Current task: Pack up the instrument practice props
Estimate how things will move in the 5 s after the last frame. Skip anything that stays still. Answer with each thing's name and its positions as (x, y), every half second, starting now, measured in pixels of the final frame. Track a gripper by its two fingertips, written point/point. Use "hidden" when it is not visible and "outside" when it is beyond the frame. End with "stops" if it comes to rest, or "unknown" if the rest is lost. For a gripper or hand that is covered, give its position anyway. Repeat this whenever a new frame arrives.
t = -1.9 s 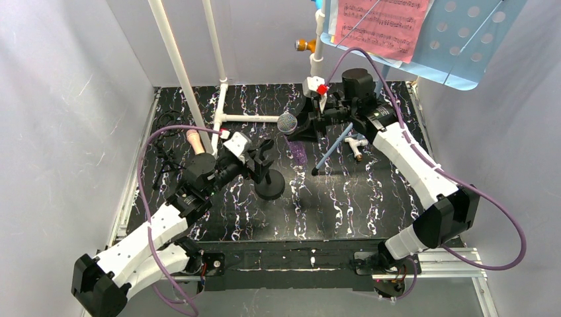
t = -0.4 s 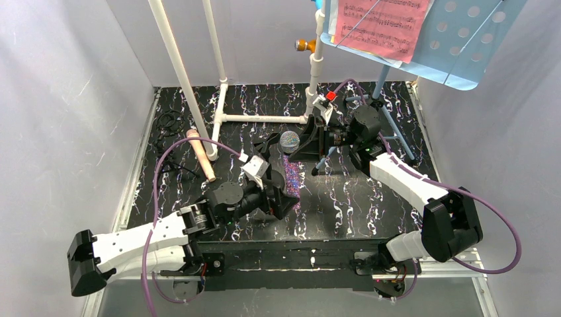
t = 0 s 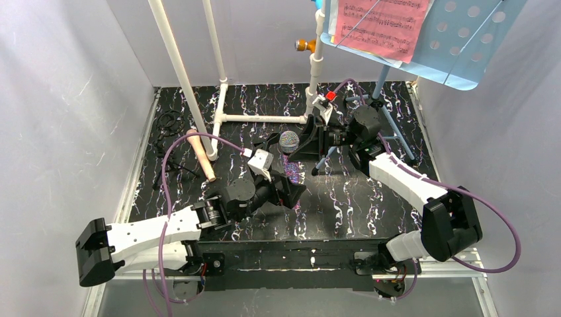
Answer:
purple glitter microphone: (292, 169) (292, 169) (292, 169) (290, 171) (279, 178) (258, 193) (236, 201) (218, 196) (206, 182) (197, 172) (197, 171)
robot's left gripper: (284, 175)/(305, 186) (289, 177)/(301, 182) (288, 176)/(302, 183) (294, 177)/(301, 181) (282, 188)/(288, 193) (261, 210)/(267, 215) (232, 214)/(240, 215) (215, 205)/(223, 202) (201, 185)/(209, 182) (196, 175)/(203, 173) (195, 174)/(203, 171)
robot's right gripper: (288, 158)/(286, 151) (288, 158)/(286, 151) (288, 158)/(286, 152) (288, 158)/(286, 151) (293, 174)/(286, 157) (296, 178)/(291, 159) (296, 175)/(294, 156) (297, 173)/(296, 153) stops

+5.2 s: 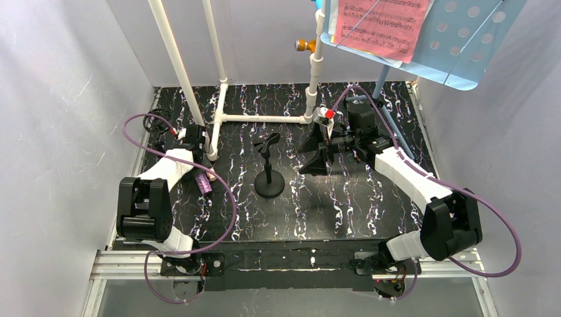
black desktop microphone stand: (269, 171) (269, 171) (269, 171) (269, 171) (269, 171) (269, 171) (269, 171) (268, 169) (267, 168) (262, 155) (254, 134)
robot's left gripper: (195, 174)/(202, 171) (193, 173)/(206, 167) (196, 173)/(216, 165) (214, 182)/(234, 179) (233, 180)/(249, 186) (254, 174)/(271, 188) (256, 163)/(275, 176) (259, 158)/(274, 167) (267, 158)/(273, 162) (267, 158)/(271, 160) (259, 133)/(263, 135)

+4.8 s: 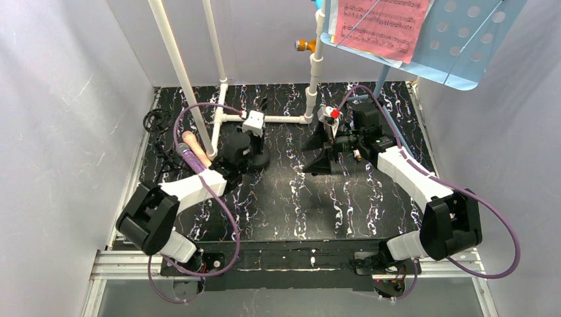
black desktop microphone stand: (257, 140) (249, 126) (242, 123) stops
robot's left gripper: (258, 131)/(262, 133) (244, 113)/(248, 113) (236, 114)/(251, 115) (234, 126)/(258, 129) (248, 149)/(268, 158) (240, 172)/(259, 185) (235, 177)/(253, 192) stops
robot's right gripper: (303, 170)/(301, 150) (303, 171)/(301, 151) (304, 172)/(302, 153) (305, 171)/(303, 152) (313, 167)/(314, 147) (330, 175)/(332, 149) (354, 133)/(364, 100) (377, 67)/(405, 47) (404, 40)/(436, 36) (397, 41)/(422, 41) (396, 42)/(421, 42)

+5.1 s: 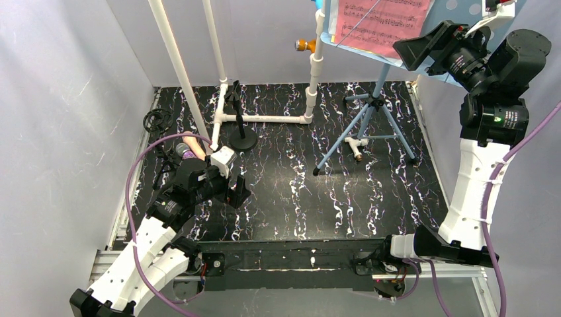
robot's right gripper: (396, 41)/(421, 42) (394, 41)/(420, 42) (389, 44)/(413, 45) (389, 45)/(415, 44) (391, 40)/(418, 40) (384, 41)/(412, 40) (391, 36)/(422, 35) stops

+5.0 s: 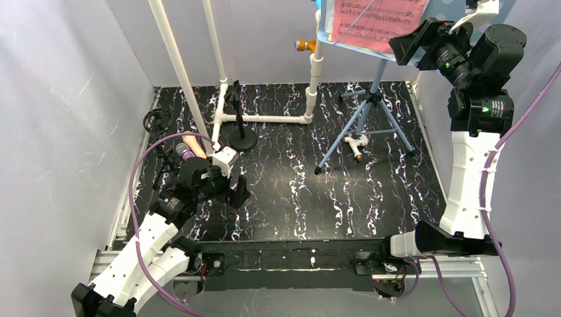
pink sheet music: (378, 22) (376, 21) (375, 21) (375, 21) (375, 21) (375, 21) (403, 13) (438, 3) (399, 53) (356, 107) (312, 161)
robot's left gripper: (231, 179)/(251, 194) (231, 179)/(251, 194) (231, 179)/(251, 194) (231, 179)/(251, 194) (231, 180)/(251, 194) (232, 180)/(251, 194) (232, 180)/(251, 194) (231, 180)/(251, 194) (232, 180)/(251, 194) (252, 179)/(265, 199) (272, 190)/(286, 193)
robot's right gripper: (390, 39)/(418, 40) (382, 40)/(407, 38) (389, 37)/(417, 37) (383, 39)/(408, 38) (383, 38)/(405, 37) (380, 31)/(394, 30) (390, 13)/(397, 12) outside outside (346, 110)/(346, 110) (326, 158)/(326, 158)

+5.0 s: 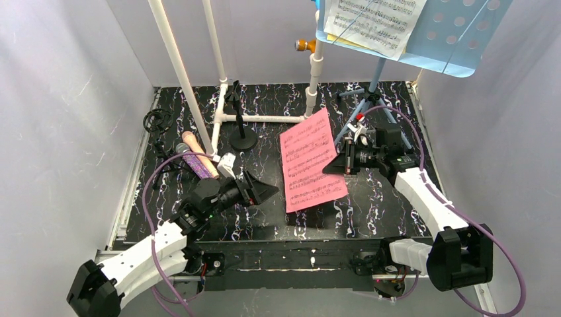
pink sheet music: (312, 161) (319, 162) (336, 164) (378, 182) (396, 192) (403, 197) stops
robot's left gripper: (266, 189)/(279, 190) (264, 202)/(277, 197) (264, 203)/(277, 199) (264, 202)/(277, 200) (265, 203)/(277, 201) (265, 203)/(278, 202) (265, 195)/(277, 198) (253, 172)/(270, 185) (240, 170)/(260, 187) (237, 177)/(256, 196) (238, 177)/(256, 195)
robot's right gripper: (323, 169)/(323, 169) (329, 170)/(329, 170) (343, 171)/(343, 171) (407, 185)/(407, 185) (424, 191)/(424, 191) (417, 186)/(429, 173) (398, 195)/(411, 173) (354, 142)/(367, 119) (365, 75)/(392, 60) (394, 46)/(422, 46) (389, 40)/(412, 41)

